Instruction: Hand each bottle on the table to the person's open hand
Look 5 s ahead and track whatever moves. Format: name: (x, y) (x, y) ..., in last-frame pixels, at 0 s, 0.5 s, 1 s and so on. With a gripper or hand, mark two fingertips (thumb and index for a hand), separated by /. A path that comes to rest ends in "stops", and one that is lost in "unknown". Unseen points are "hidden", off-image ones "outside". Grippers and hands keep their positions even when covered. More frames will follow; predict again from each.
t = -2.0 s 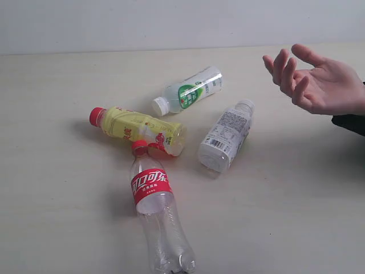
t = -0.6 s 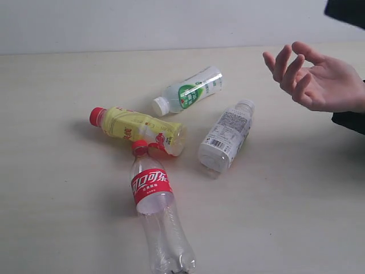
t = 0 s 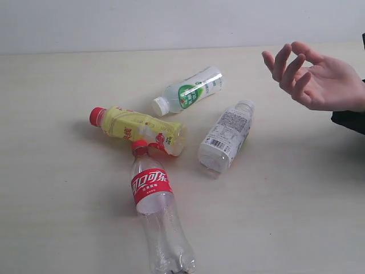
clear cola bottle with red label: (160, 209) (160, 209) (160, 209) (160, 209) (160, 209) (160, 209) (161, 210) (163, 211) (167, 213) (165, 201) (240, 110)
person's hand: (293, 45)/(263, 53) (293, 45)/(263, 53) (292, 46)/(262, 54) (292, 46)/(262, 54) (292, 46)/(262, 54) (291, 46)/(262, 54) (290, 47)/(262, 55) (289, 47)/(261, 55) (289, 48)/(261, 56) (289, 49)/(260, 56) (287, 50)/(255, 58)
robot's right gripper: outside outside (349, 82)/(350, 82) (228, 144)/(230, 142) (165, 193)/(172, 188) (137, 215)/(175, 190) (134, 224)/(172, 201) (136, 230)/(174, 207) (147, 236)/(179, 220) (140, 218)/(173, 202) (174, 130)/(210, 115)

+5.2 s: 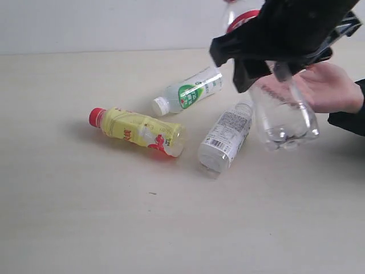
clear cola bottle with red label: (270, 74) (326, 71) (315, 73) (309, 77) (306, 75) (303, 74) (304, 69) (310, 60) hidden hidden hidden
person's hand: (287, 50)/(253, 59) (288, 53)/(252, 60) (288, 49)/(255, 59) (294, 50)/(266, 70) (296, 48)/(264, 69) (297, 46)/(263, 68) (302, 39)/(265, 58) (311, 26)/(271, 38) outside outside outside
robot's right gripper: (232, 89)/(270, 79) (294, 84)/(334, 77) (288, 90)/(324, 80) (282, 93)/(316, 83) (278, 93)/(317, 82) (275, 90)/(317, 78) (275, 82)/(318, 69) (292, 27)/(336, 17) outside outside outside

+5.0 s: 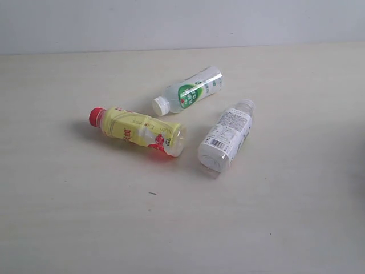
person's hand: outside outside outside outside (288, 35)/(255, 55) (276, 52)/(240, 78) (274, 54)/(235, 84) (273, 57)/(232, 88) (273, 57)/(233, 84) (274, 55)/(233, 81) (274, 53)/(234, 76)
robot's right gripper: outside outside outside outside outside outside outside (258, 83)/(258, 83) (204, 81)/(204, 81) (178, 97)/(184, 92) (170, 115)/(188, 102)

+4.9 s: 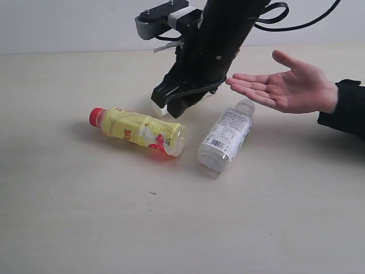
yellow bottle with red cap: (139, 131) (139, 131) (139, 131) (139, 131) (139, 131) (139, 132) (138, 134) (125, 110) (213, 72) (287, 68) (288, 86)
person's hand: (274, 53)/(234, 76) (275, 53)/(234, 76) (275, 53)/(234, 75) (275, 53)/(234, 75) (275, 53)/(234, 75) (275, 53)/(234, 75) (275, 53)/(234, 76) (275, 53)/(234, 77) (274, 53)/(234, 77) (274, 54)/(236, 76) (275, 54)/(241, 74)
robot's right gripper: (171, 115)/(189, 103) (154, 103)/(173, 89) (147, 129)/(168, 105) (147, 138)/(162, 111) (148, 152)/(163, 125) (147, 157)/(164, 127) (151, 160)/(164, 136) (135, 151)/(152, 129) (190, 56)/(220, 36) (270, 99)/(306, 90) (269, 108)/(305, 100)

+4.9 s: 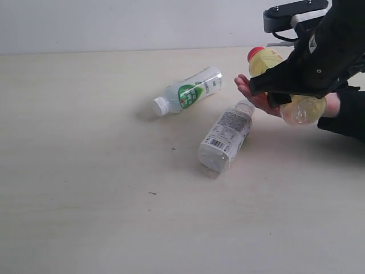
yellow bottle with red cap: (287, 86) (290, 83) (293, 79) (363, 20) hidden hidden hidden hidden hidden hidden hidden
person's hand: (274, 55)/(240, 75) (278, 47)/(247, 67) (282, 39)/(254, 59) outside outside outside outside (349, 0)/(295, 0) (277, 46)/(233, 75) (275, 51)/(231, 80) (276, 49)/(233, 76)
robot's right gripper: (267, 105)/(302, 97) (270, 120)/(304, 112) (269, 96)/(319, 83) outside (363, 66)/(364, 66) outside outside outside outside outside outside

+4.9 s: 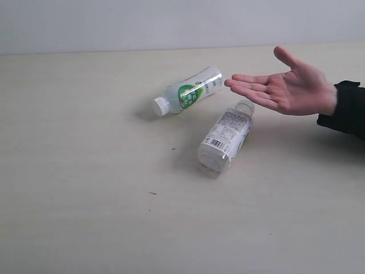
robot's left gripper: outside outside outside outside outside outside (142, 88)/(142, 88) (215, 105)/(247, 120) (215, 120)/(245, 134) (220, 124)/(258, 143) (216, 135)/(252, 155)

